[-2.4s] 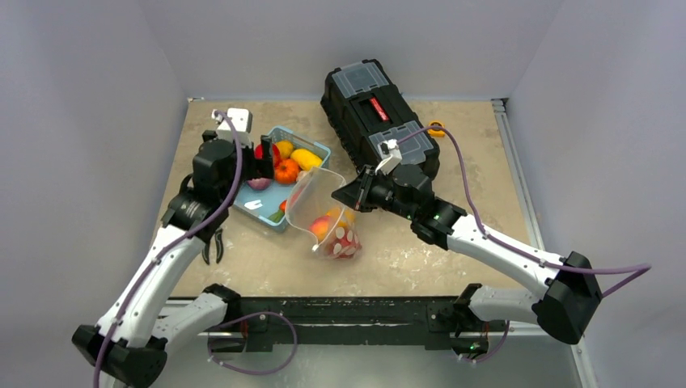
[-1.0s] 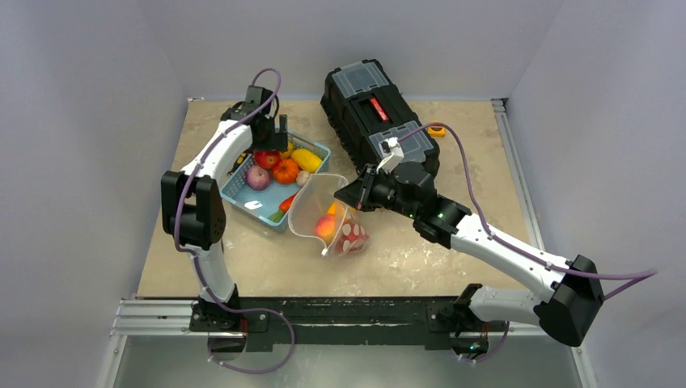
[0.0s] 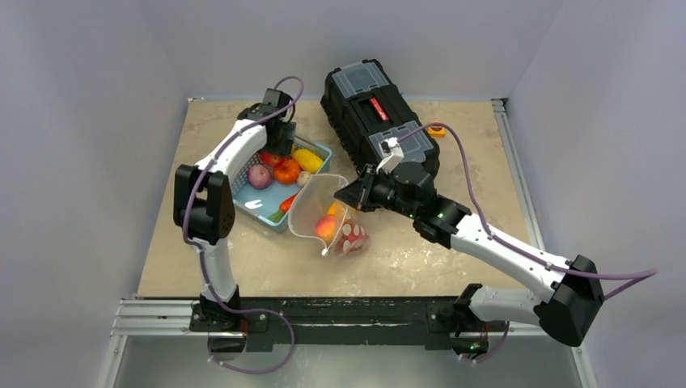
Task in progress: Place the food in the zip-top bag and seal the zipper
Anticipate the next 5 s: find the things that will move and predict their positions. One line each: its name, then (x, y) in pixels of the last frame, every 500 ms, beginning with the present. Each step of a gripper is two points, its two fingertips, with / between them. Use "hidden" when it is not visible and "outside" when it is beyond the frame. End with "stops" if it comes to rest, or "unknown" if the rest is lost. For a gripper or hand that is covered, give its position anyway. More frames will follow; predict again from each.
red apple: (270, 156) (287, 148) (319, 164) (323, 190) (322, 198) (320, 221) (321, 225) (321, 227) (328, 228) (333, 217) (332, 199)
pink-orange peach: (327, 227) (327, 227) (327, 226) (327, 221) (333, 223) (340, 227) (340, 228) (340, 229) (334, 238) (334, 241) (342, 237)
robot's left gripper: (261, 152)/(282, 156) (263, 127)/(286, 132) (312, 156)/(324, 182) (315, 179)/(322, 206) (312, 170)/(323, 204) (301, 157)/(318, 193) (294, 156)/(317, 188) (279, 213)/(303, 219) (310, 234)/(311, 234) (325, 214)/(326, 213) (316, 224)/(317, 223)
robot's right gripper: (336, 193)/(336, 193) (335, 194)/(336, 194) (336, 192)/(337, 192) (342, 185)/(342, 185) (342, 185)/(342, 185) (341, 186)/(342, 186) (340, 189)/(341, 189) (339, 190)/(339, 190) (341, 194)/(341, 193) (347, 203)/(348, 203) (348, 198)/(348, 197)

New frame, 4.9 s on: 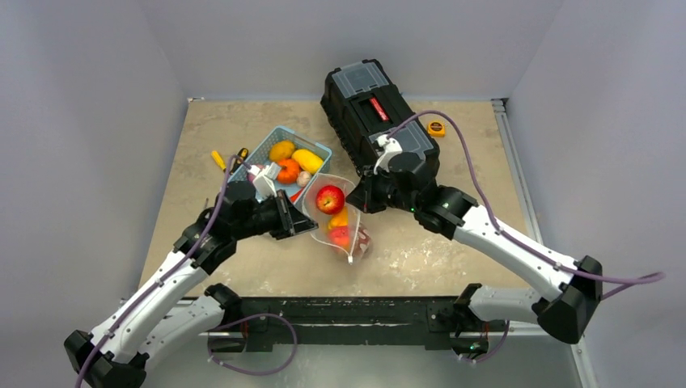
purple onion: (258, 177) (258, 177) (258, 177) (259, 177) (259, 178) (259, 178) (259, 178) (261, 174) (264, 155) (302, 157) (323, 199)
yellow-orange toy fruit: (339, 220) (351, 223) (350, 223) (349, 222) (352, 225) (353, 225) (353, 225) (353, 225) (353, 225) (344, 218) (342, 218)
robot's left gripper: (316, 224)/(317, 223) (270, 198)/(296, 202) (251, 144)/(284, 144) (249, 169)/(276, 167) (245, 180)/(272, 167) (244, 183)/(270, 169) (246, 183)/(270, 171) (250, 182)/(269, 172) (251, 161)/(271, 149) (293, 149)/(308, 155) (321, 192)/(328, 214)

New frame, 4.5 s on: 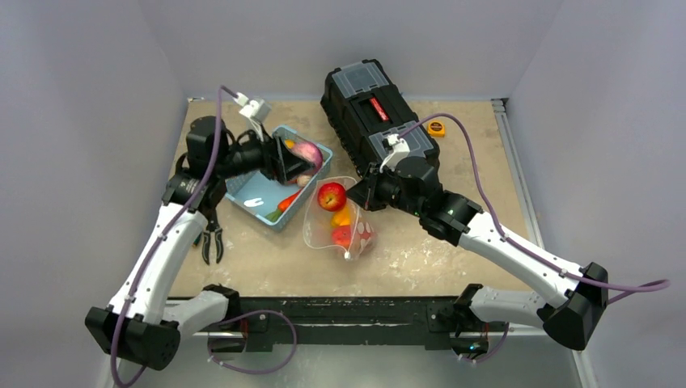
purple onion: (305, 158) (325, 202) (321, 203) (322, 212) (322, 217) (324, 220) (329, 219) (334, 218) stops
yellow-orange toy fruit: (343, 218) (342, 218) (345, 220) (345, 221) (345, 222) (346, 223) (352, 223) (357, 223) (354, 219) (359, 225) (359, 225)
robot's left gripper: (299, 155)/(313, 164) (322, 194)/(330, 216) (312, 192)/(327, 214) (309, 189)/(326, 213) (273, 170)/(301, 192) (235, 160)/(270, 165) (261, 167)/(287, 163) (271, 174)/(294, 169) stops

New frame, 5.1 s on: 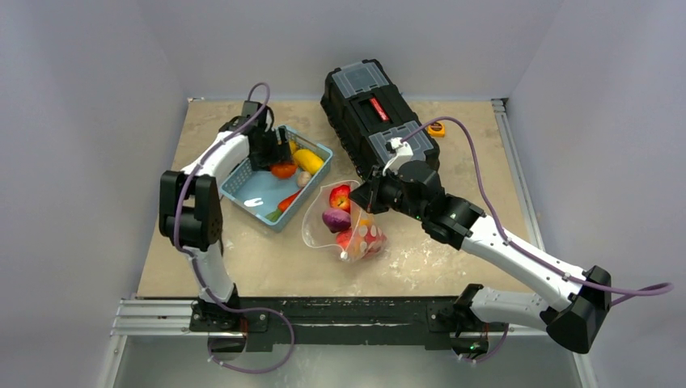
red apple: (342, 198) (337, 195) (336, 195) (337, 194) (345, 194) (335, 196) (334, 200) (334, 203) (334, 200) (329, 198) (319, 205)
small orange pumpkin: (283, 167) (295, 149) (318, 169) (332, 194) (327, 225) (329, 230) (330, 234) (331, 237) (338, 233) (344, 227) (339, 229)
pink-orange peach: (347, 241) (343, 236) (341, 234) (341, 233) (353, 238) (349, 234) (349, 236) (350, 238) (348, 243) (345, 249) (343, 255)
yellow-orange toy fruit: (359, 225) (355, 220) (353, 218) (353, 217) (360, 223) (349, 220) (348, 222) (349, 223) (343, 225) (333, 227) (326, 234)
robot's left gripper: (271, 169)/(292, 163) (269, 146)/(291, 144) (313, 159)/(322, 185) (326, 181)/(328, 209) (324, 177)/(329, 212) (302, 159)/(320, 189) (291, 208)/(309, 210) (312, 241)/(316, 241) (320, 224)/(321, 224) (320, 226)/(321, 226) (325, 227)/(326, 226)

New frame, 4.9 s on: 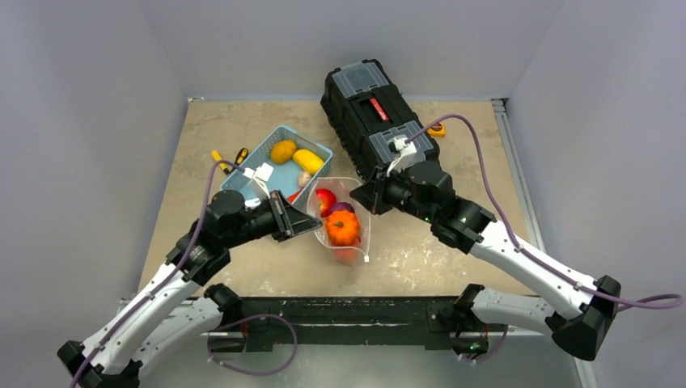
clear zip-top bag: (339, 220) (328, 229) (325, 231) (321, 235) (320, 237) (321, 238) (322, 240) (321, 238) (321, 248) stops
red apple: (324, 201) (307, 215) (301, 215) (297, 216) (297, 219) (298, 226) (299, 232) (294, 234) (294, 247) stops
purple onion: (341, 213) hidden hidden hidden hidden hidden (316, 233) (310, 234) (307, 247) stops
small orange pumpkin: (342, 227) (330, 235) (328, 239) (325, 243) (326, 243) (330, 243) (334, 242) (331, 241) (328, 253) (328, 251) (328, 246)
pink-orange peach: (346, 252) (332, 263) (331, 263) (328, 265) (331, 265) (337, 265) (344, 264) stops
yellow-orange toy fruit: (332, 230) (306, 245) (303, 244) (302, 245) (305, 248) (310, 252) (315, 256) (313, 251) (313, 258) stops
robot's left gripper: (321, 222)/(322, 222) (325, 219)/(326, 218) (319, 221)/(320, 221) (315, 222)/(316, 222) (315, 221)/(315, 221) (308, 222)/(310, 220) (268, 213)/(286, 214) (298, 201)/(307, 237) (316, 226)/(314, 260) (319, 241)/(319, 245) (317, 237)/(317, 239)
robot's right gripper: (351, 192)/(352, 192) (335, 205)/(335, 205) (323, 216)/(323, 216) (313, 246)/(324, 227) (307, 255)/(325, 231) (316, 237)/(319, 234) (331, 233)/(332, 232) (322, 246)/(322, 245) (321, 252)/(321, 251) (320, 245)/(320, 243) (340, 242)/(355, 210)

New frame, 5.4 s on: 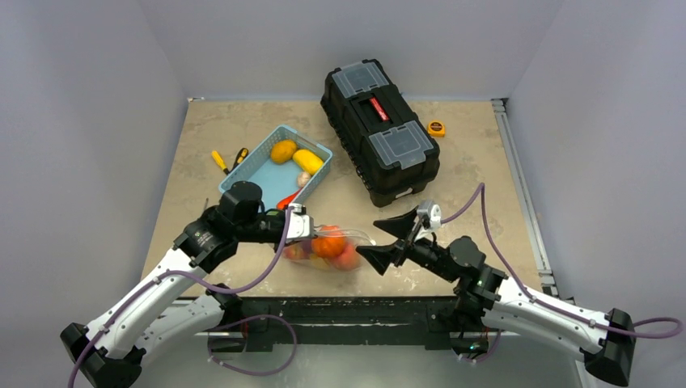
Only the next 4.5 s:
clear zip-top bag: (324, 248) (322, 246) (317, 246) (311, 249) (310, 251) stops
small orange pumpkin: (328, 242) (327, 240) (325, 239) (319, 244) (316, 248) (314, 248) (312, 249) (309, 253) stops
robot's left gripper: (317, 233)/(317, 235) (316, 234)/(317, 235) (319, 213)/(321, 253) (344, 216)/(337, 258) (337, 237)/(336, 243) (335, 236)/(335, 238) (336, 234)/(334, 249) (345, 230)/(343, 247) (346, 241)/(345, 244) (346, 240)/(345, 243)
robot's right gripper: (356, 247)/(372, 223) (358, 245)/(367, 231) (355, 230)/(356, 228) (340, 240)/(340, 238) (339, 243)/(339, 240) (340, 248)/(343, 236) (341, 240)/(341, 239) (336, 244)/(336, 243) (336, 244)/(337, 243) (331, 246)/(331, 245)

